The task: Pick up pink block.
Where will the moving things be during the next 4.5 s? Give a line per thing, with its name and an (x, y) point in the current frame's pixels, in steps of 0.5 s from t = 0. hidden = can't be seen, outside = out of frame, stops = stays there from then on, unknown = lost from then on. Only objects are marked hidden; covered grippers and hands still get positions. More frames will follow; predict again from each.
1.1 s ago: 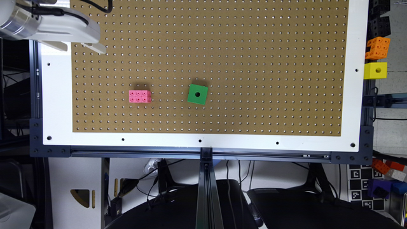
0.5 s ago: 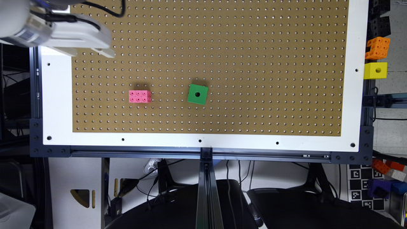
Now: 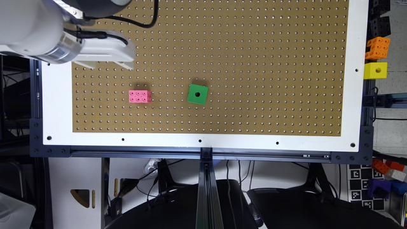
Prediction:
pink block: (140, 97) (140, 97) (140, 97) (140, 97) (140, 97) (140, 97) (141, 97) (142, 97) (136, 96) (131, 95)
gripper: (109, 64) (115, 77) (120, 85) (127, 88) (133, 90) (136, 95) (141, 97) (142, 98) (139, 97) (130, 95)

